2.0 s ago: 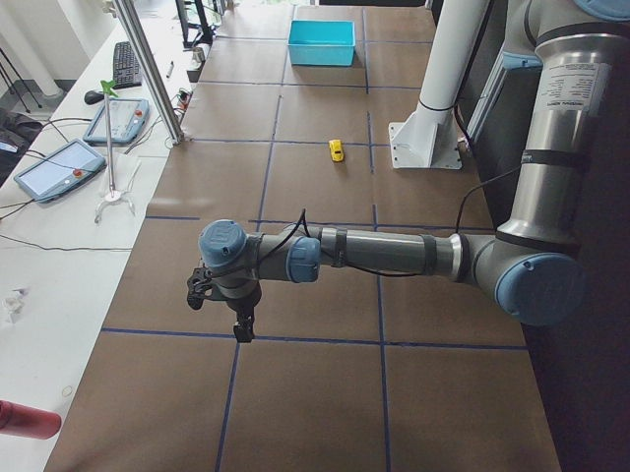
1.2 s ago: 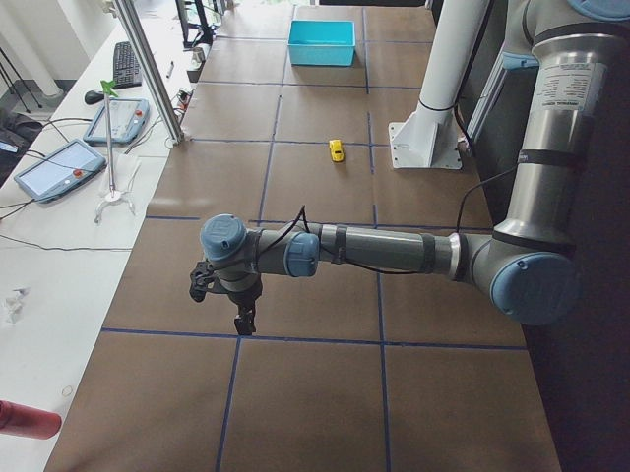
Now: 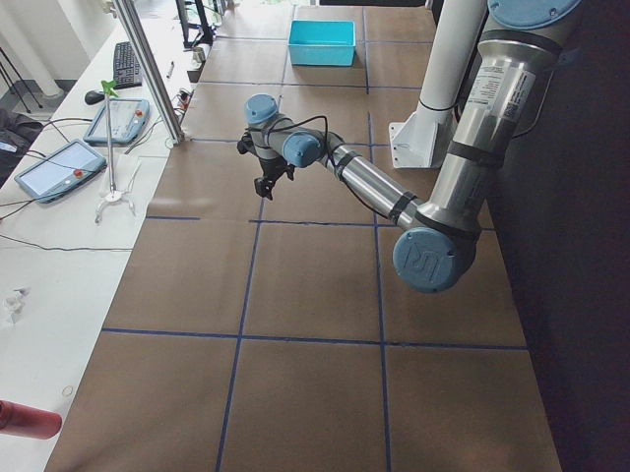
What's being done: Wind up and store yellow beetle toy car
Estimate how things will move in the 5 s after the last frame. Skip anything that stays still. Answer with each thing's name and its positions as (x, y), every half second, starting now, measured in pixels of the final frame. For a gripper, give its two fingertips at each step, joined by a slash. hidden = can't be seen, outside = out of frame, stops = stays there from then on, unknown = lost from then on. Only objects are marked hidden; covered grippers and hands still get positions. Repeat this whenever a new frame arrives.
yellow beetle toy car: hidden (336, 149) (336, 149) (336, 149) (336, 149) (336, 149) (336, 149) (335, 148) (331, 146) (325, 140) (318, 135)
robot's left gripper: (271, 199)/(290, 181) (291, 159)/(312, 146) (319, 132)/(340, 123) (319, 112)/(341, 106) (318, 124)/(340, 124) (319, 138)/(340, 137) (326, 143)/(346, 142) (326, 146)/(343, 146) (321, 139)/(333, 140) (308, 127)/(319, 128) (308, 125)/(319, 126)

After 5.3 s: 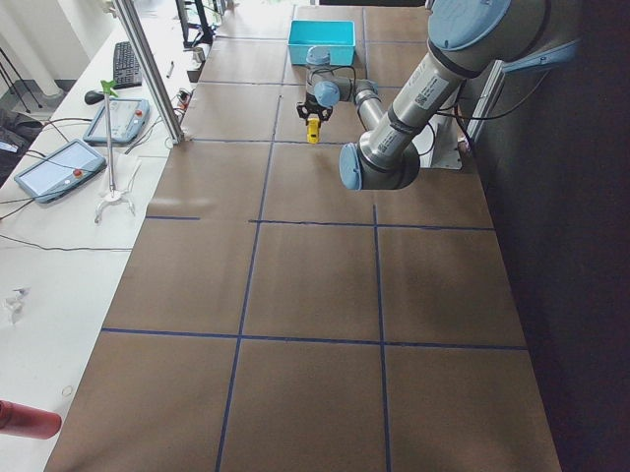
yellow beetle toy car: (313, 131) (312, 133) (313, 135) (314, 137) (314, 141) (313, 146) (313, 151) (314, 157) (315, 162) stops
robot's left gripper: (307, 125)/(319, 127) (306, 128)/(318, 129) (306, 131)/(318, 132) (308, 132)/(319, 134) (308, 136)/(319, 138) (306, 142)/(318, 143) (307, 147)/(319, 148) (308, 152)/(320, 153) (309, 157)/(320, 158) (309, 162)/(321, 162) (308, 165)/(320, 167)

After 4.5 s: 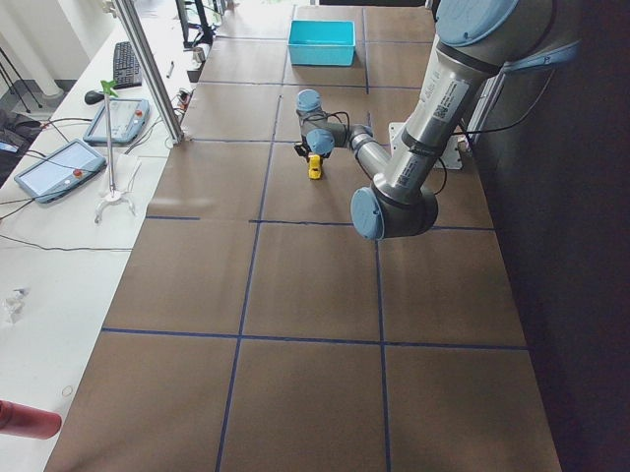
yellow beetle toy car: (315, 166) (315, 165) (315, 163) (316, 142) (318, 111) (320, 80) (321, 70) stops
robot's left gripper: (309, 162)/(321, 162) (308, 165)/(320, 167) (307, 165)/(323, 167) (304, 164)/(326, 167) (299, 167)/(321, 169) (287, 177)/(309, 177) (261, 190)/(286, 187) (245, 209)/(271, 202) (234, 266)/(260, 250) (244, 330)/(264, 300) (254, 346)/(264, 311)
robot's right gripper: outside outside outside outside outside outside outside outside outside (303, 6)/outside (312, 30)/(302, 22)

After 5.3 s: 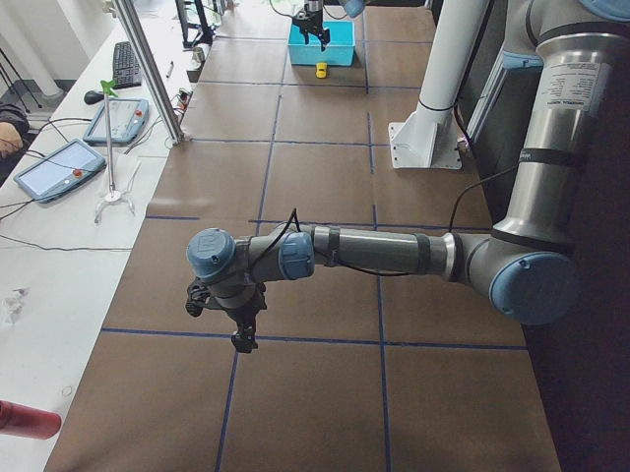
yellow beetle toy car: (321, 70) (321, 70) (321, 70) (321, 70) (321, 70) (320, 68) (317, 61) (320, 52) (325, 42) (330, 32) (331, 33)
robot's right gripper: (321, 52)/(306, 46) (327, 66)/(309, 63) (332, 66)/(314, 65) (330, 66)/(312, 65) (331, 70)/(313, 69) (328, 73)/(312, 72) (320, 69)/(311, 68) (322, 50)/(312, 48) (329, 31)/(319, 29) (335, 30)/(325, 30) (334, 40)/(325, 39)

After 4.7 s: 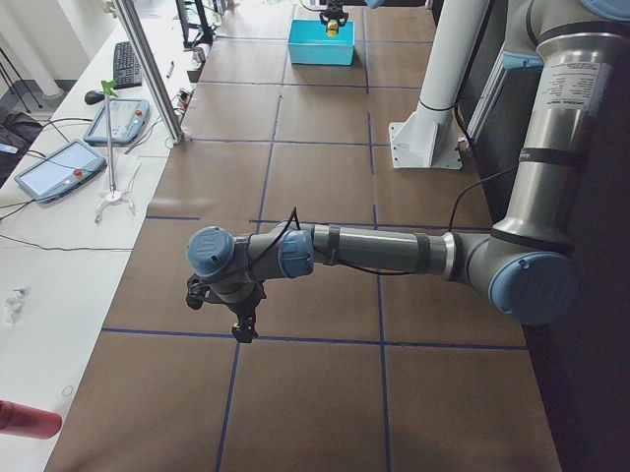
robot's right gripper: (334, 34)/(325, 33) (334, 43)/(325, 41) (332, 50)/(323, 49) (330, 53)/(321, 52) (337, 47)/(320, 46) (340, 26)/(324, 22) (333, 5)/outside outside outside stops

